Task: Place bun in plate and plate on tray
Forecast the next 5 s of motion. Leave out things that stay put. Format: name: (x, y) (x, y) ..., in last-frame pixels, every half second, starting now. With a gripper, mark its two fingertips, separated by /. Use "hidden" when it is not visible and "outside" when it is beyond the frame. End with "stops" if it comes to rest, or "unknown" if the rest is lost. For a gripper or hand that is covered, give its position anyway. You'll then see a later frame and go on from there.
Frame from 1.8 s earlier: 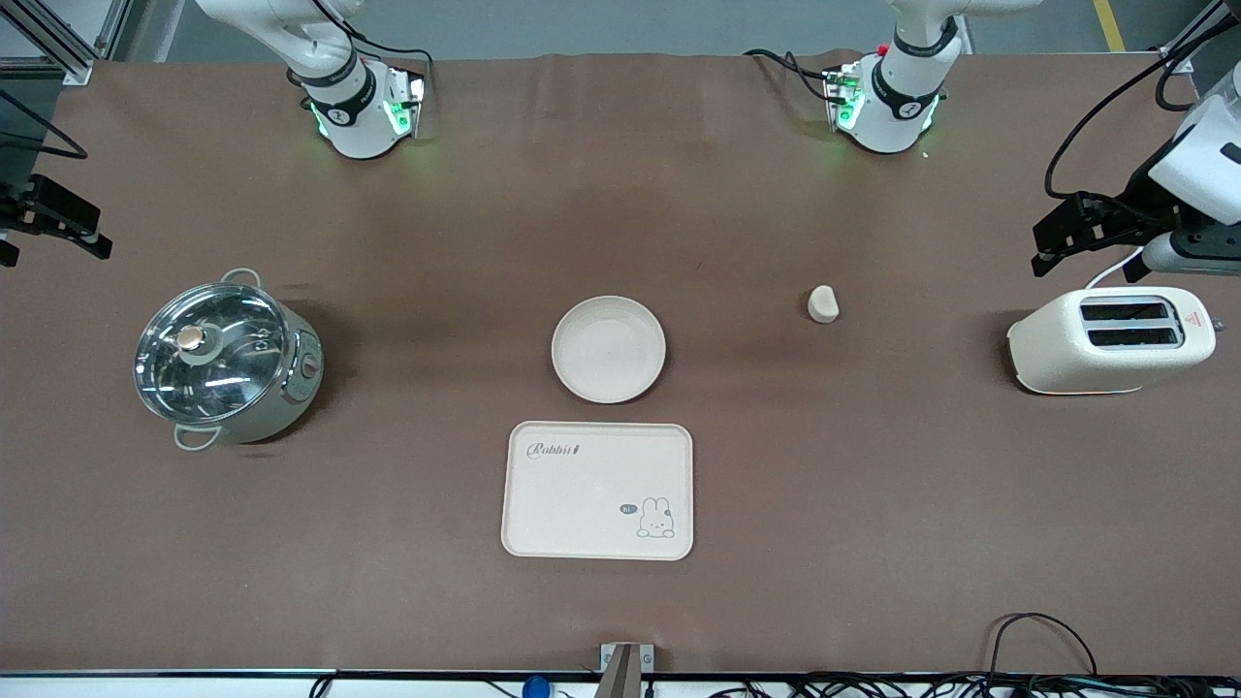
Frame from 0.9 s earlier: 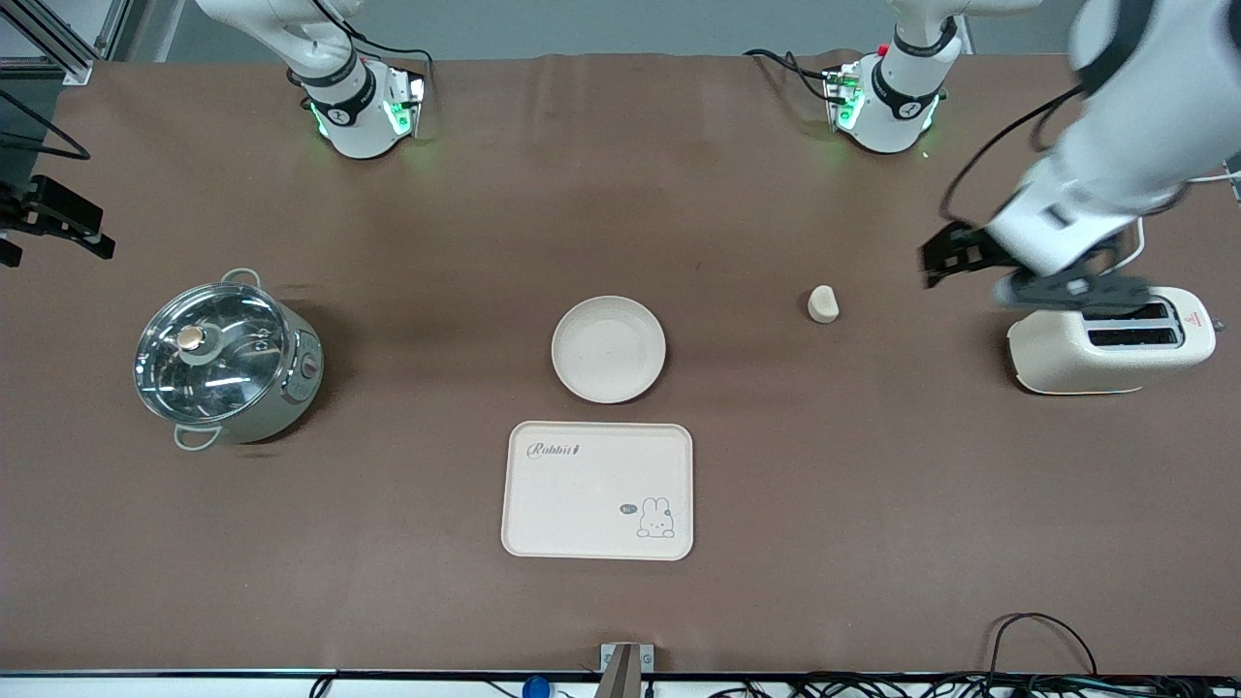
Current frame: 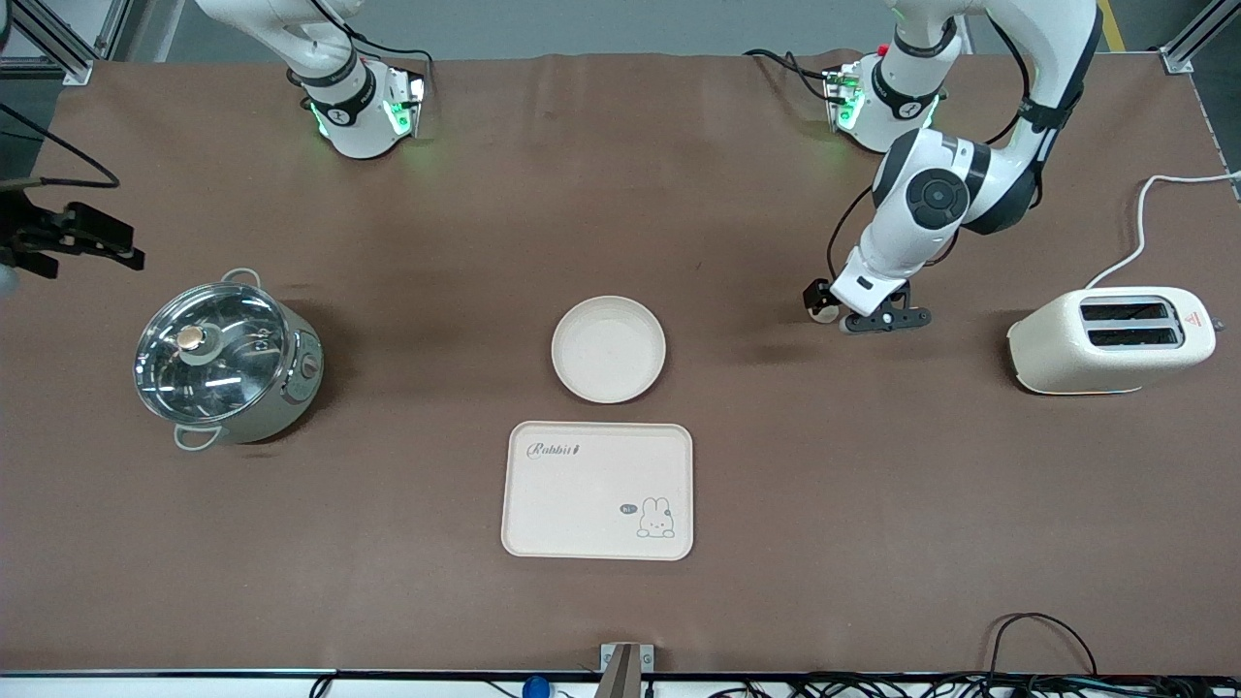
small cream bun: (822, 304) (822, 304) hidden hidden hidden hidden hidden (607, 359) (607, 359) (616, 358) (624, 363)
robot's left gripper: (815, 311)/(866, 307) (805, 318)/(852, 314) (809, 320)/(827, 319) (765, 330)/(770, 330) (640, 345)/(644, 345) (599, 369)/(623, 366) (652, 395)/(707, 395) (868, 403)/(941, 411) (977, 334)/(1059, 341) (1059, 255)/(1146, 263) (1053, 278)/(1140, 288)
robot's right gripper: (59, 270)/(138, 262) (167, 310)/(235, 297) (233, 328)/(294, 319) (336, 325)/(397, 318) (426, 334)/(484, 332) (469, 336)/(520, 337) (514, 335)/(559, 338) (530, 338)/(558, 340) (540, 340)/(565, 342) (563, 340)/(565, 340) (576, 335)/(578, 335)

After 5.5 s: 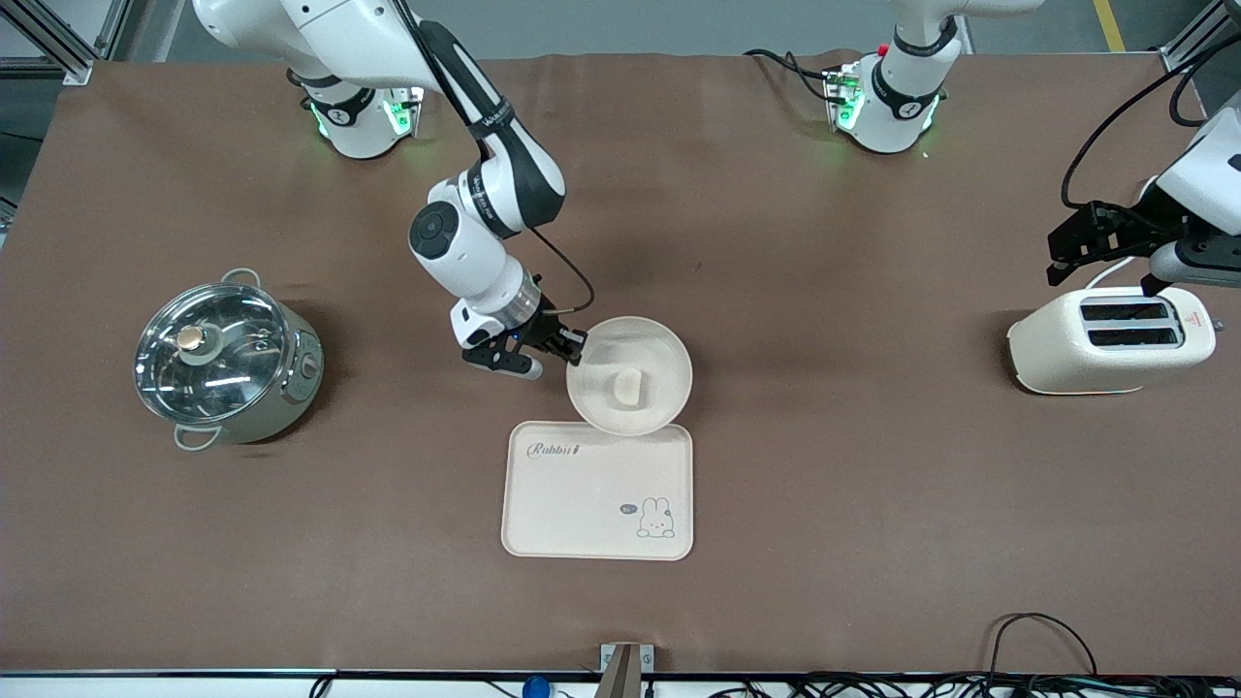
small cream bun: (628, 388) (615, 427) (601, 466) (597, 489) (595, 494) stops
round cream plate: (630, 376) (618, 415) (605, 455) (599, 477) stops
robot's right gripper: (574, 361)/(576, 362) (550, 415)/(552, 415) (553, 435)/(555, 435) (549, 455)/(551, 455) (548, 458)/(550, 459) (542, 457)/(554, 462) (534, 449)/(571, 468) (480, 384)/(524, 398) (193, 275)/(253, 278) (67, 226)/(144, 226) (43, 224)/(124, 224)

